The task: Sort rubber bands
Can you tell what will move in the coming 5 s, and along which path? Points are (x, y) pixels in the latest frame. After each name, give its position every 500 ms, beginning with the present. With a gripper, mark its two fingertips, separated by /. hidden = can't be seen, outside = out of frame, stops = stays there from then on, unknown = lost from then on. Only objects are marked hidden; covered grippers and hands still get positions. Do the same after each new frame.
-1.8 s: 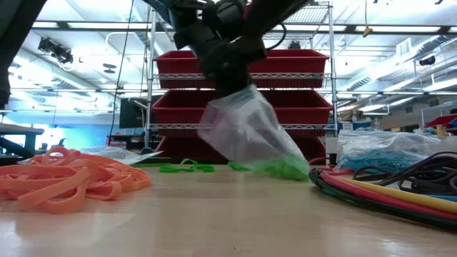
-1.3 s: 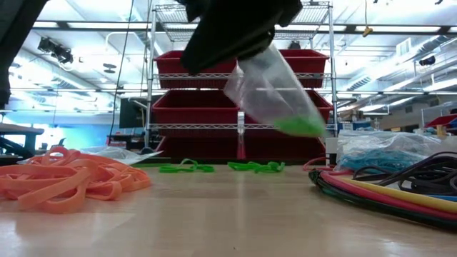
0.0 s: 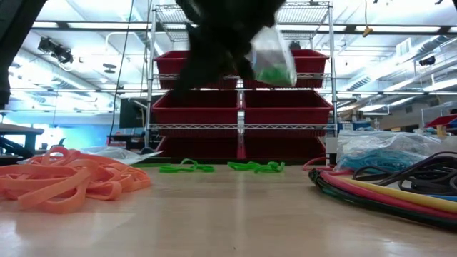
clear zip bag with green rubber bands: (271, 54) (296, 89) (273, 116) (250, 117) (250, 114) (251, 116) (258, 107) (256, 110) (253, 113) (251, 112) (255, 110)
robot's left gripper: (269, 27)/(269, 27) (269, 71)/(269, 71) (248, 95)/(248, 95) (218, 104)/(217, 102) (237, 102)/(234, 93) (234, 107)/(227, 93) (237, 96)/(237, 95) (236, 93)/(236, 93) (237, 93)/(237, 93) (237, 88)/(237, 88) (234, 87)/(233, 84)
robot's right gripper: (180, 96)/(180, 96) (260, 118)/(260, 118) (280, 111)/(280, 111) (261, 107)/(261, 107) (256, 88)/(256, 88) (279, 96)/(279, 96) (281, 63)/(281, 63) (270, 22)/(279, 32) (258, 66)/(268, 73) (280, 81)/(286, 84) (265, 80)/(265, 80)

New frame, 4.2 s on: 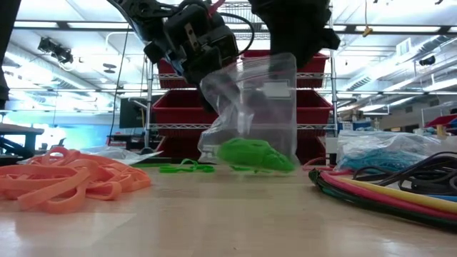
clear zip bag with green rubber bands: (251, 114) (251, 111) (258, 108) (266, 106) (273, 97) (271, 97) (271, 99) (271, 99) (268, 99) (264, 97) (261, 96)
green rubber band: (179, 167) (179, 167) (179, 167) (179, 167) (179, 167) (179, 167) (182, 151) (192, 114) (227, 33) (252, 45) (258, 67)
robot's left gripper: (236, 92)/(236, 92) (237, 83)/(237, 83) (241, 85)/(234, 70) (220, 57)/(203, 31) (179, 113)/(156, 104) (174, 164)/(158, 164) (174, 177)/(173, 177) (174, 101)/(174, 101) (215, 20)/(215, 19) (243, 53)/(242, 53) (250, 58)/(241, 56)
robot's right gripper: (273, 79)/(282, 83) (278, 83)/(278, 83) (270, 85)/(270, 85) (277, 77)/(277, 77) (285, 66)/(285, 66) (281, 68)/(281, 68) (281, 67)/(281, 67) (282, 67)/(282, 67) (279, 66)/(279, 66) (273, 65)/(273, 65) (272, 65)/(272, 65)

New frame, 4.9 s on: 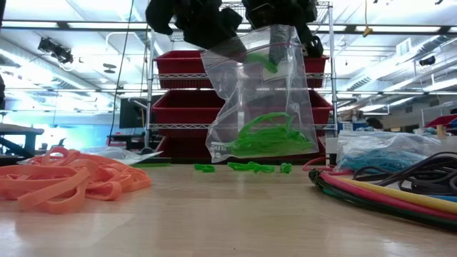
clear zip bag with green rubber bands: (261, 96) (262, 96) (263, 96) (261, 96) (258, 94) (257, 94) (258, 94) (255, 93) (252, 91) (256, 95) (258, 94)
green rubber band: (260, 61) (252, 87) (245, 113) (246, 118) (241, 117) (241, 116) (241, 116) (238, 113) (235, 112) (241, 119) (242, 123)
green rubber band: (204, 168) (204, 168) (204, 168) (204, 168) (204, 168) (204, 168) (183, 114) hidden (249, 24) (259, 82) (264, 129)
robot's left gripper: (248, 59)/(243, 58) (247, 60)/(232, 57) (208, 28)/(192, 26) (185, 113)/(169, 117) (201, 154)/(190, 157) (196, 179)/(194, 179) (186, 108)/(186, 108) (214, 6)/(214, 6) (249, 47)/(249, 47) (250, 62)/(244, 58) (226, 15)/(218, 7)
robot's right gripper: (272, 65)/(272, 65) (272, 65)/(272, 65) (273, 65)/(273, 65) (273, 64)/(273, 64) (269, 63)/(269, 63) (268, 63)/(268, 63) (268, 63)/(268, 63) (266, 62)/(266, 62) (262, 59)/(262, 59) (262, 59)/(262, 59) (270, 62)/(270, 62)

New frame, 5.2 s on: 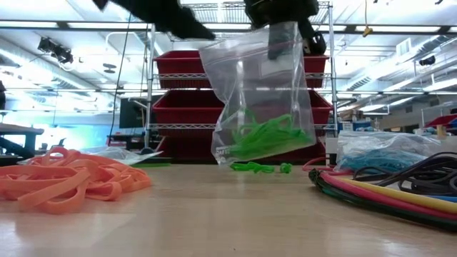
clear zip bag with green rubber bands: (260, 94) (267, 90) (271, 88) (269, 88) (266, 88) (260, 88) (259, 85) (263, 82) (264, 81) (262, 81) (260, 82)
green rubber band: (245, 123) (248, 120) (248, 117) (247, 116) (244, 115) (239, 116) (238, 114) (242, 112) (244, 111) (241, 110) (239, 109)
green rubber band: (267, 129) (273, 128) (276, 128) (275, 128) (271, 127) (265, 127) (265, 125) (270, 124) (272, 125) (269, 124) (266, 124)
green rubber band: (241, 166) (241, 166) (243, 166) (242, 135) (237, 85) (229, 36) (223, 54) (216, 109) (205, 147) (200, 167) (202, 168)
green rubber band: (248, 166) (248, 166) (248, 167) (246, 139) (238, 95) (225, 56) (198, 106) (176, 172) stops
robot's left gripper: (215, 38)/(208, 33) (222, 115)/(215, 113) (237, 169)/(234, 170) (226, 166)/(226, 166) (207, 50)/(207, 49) (213, 31)/(213, 31) (207, 68)/(207, 68) (205, 111)/(205, 111) (203, 135)/(198, 136) (198, 144)/(194, 146) (197, 175)/(193, 178)
robot's right gripper: (272, 59)/(272, 59) (279, 53)/(279, 53) (282, 52)/(282, 52) (280, 52)/(280, 52) (279, 52)/(279, 52) (267, 54)/(267, 54) (272, 49)/(272, 49) (279, 43)/(279, 43) stops

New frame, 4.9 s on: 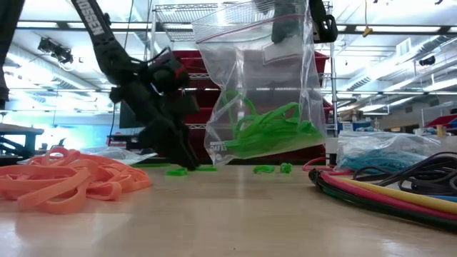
clear zip bag with green rubber bands: (260, 81) (258, 82) (257, 83) (255, 84) (255, 84) (256, 84) (254, 83) (253, 82) (251, 81) (249, 80) (246, 79)
green rubber band: (239, 109) (238, 109) (236, 110) (235, 111) (236, 112) (236, 114) (234, 112) (232, 111) (229, 110) (226, 108) (223, 107)
green rubber band: (266, 124) (265, 124) (263, 124) (261, 124) (262, 123) (263, 123) (261, 122) (258, 121) (256, 121) (254, 120) (251, 119)
green rubber band: (202, 168) hidden hidden hidden hidden (239, 34) (239, 61) (240, 88) (241, 114) (239, 113) (236, 112)
green rubber band: (176, 172) (176, 172) (176, 172) (176, 172) (176, 172) (176, 172) (176, 172) (176, 172) (176, 172) (182, 171) (187, 171)
robot's left gripper: (197, 170)/(193, 174) (190, 171)/(190, 171) (195, 32)/(195, 32) outside (245, 50)/(244, 47) (253, 25)/(241, 7) outside (217, 25)/(202, 18) (180, 118)/(162, 122) (174, 150)/(161, 151) (186, 176)/(175, 179)
robot's right gripper: (276, 42)/(276, 42) (276, 42)/(276, 42) (273, 44)/(273, 44) (268, 48)/(268, 48) (268, 47)/(268, 47) (268, 47)/(268, 47) (266, 46)/(266, 46) (266, 46)/(266, 46) (265, 45)/(265, 45) (260, 43)/(260, 43) (260, 43)/(260, 43)

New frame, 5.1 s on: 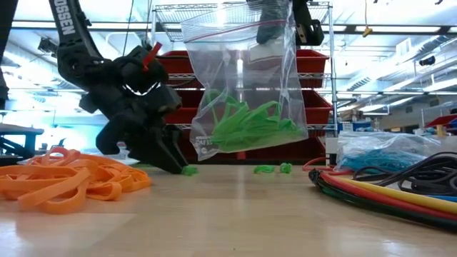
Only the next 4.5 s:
clear zip bag with green rubber bands: (246, 79) (247, 79) (246, 80) (247, 81) (254, 84) (264, 87) (275, 91) (287, 81) (304, 73) (317, 100)
green rubber band: (223, 106) (223, 107) (223, 108) (225, 110) (233, 114) (245, 119) (257, 124) (275, 110) (289, 103) (295, 130)
green rubber band: (251, 119) (252, 119) (251, 119) (253, 120) (261, 123) (273, 127) (285, 131) (298, 117) (313, 108) (323, 136)
green rubber band: (236, 112) (236, 113) (236, 112) (237, 113) (246, 117) (258, 122) (271, 127) (285, 113) (300, 105) (310, 132)
green rubber band: (188, 171) (192, 118) hidden (247, 41) (251, 48) (257, 61) (264, 74) (277, 67) (294, 58) (302, 86)
robot's left gripper: (185, 177)/(178, 180) (184, 153)/(184, 153) outside (217, 11)/(217, 11) (226, 25)/(221, 26) (231, 13)/(217, 14) (219, 11)/(211, 10) (219, 80)/(209, 79) (240, 138)/(234, 139) (264, 172)/(265, 174)
robot's right gripper: (260, 43)/(260, 43) (261, 44)/(261, 44) (261, 45)/(261, 45) (259, 45)/(259, 45) (258, 45)/(258, 45) (258, 45)/(258, 45) (282, 57)/(282, 57) (297, 51)/(297, 51) (311, 35)/(311, 35) (331, 75)/(331, 75)

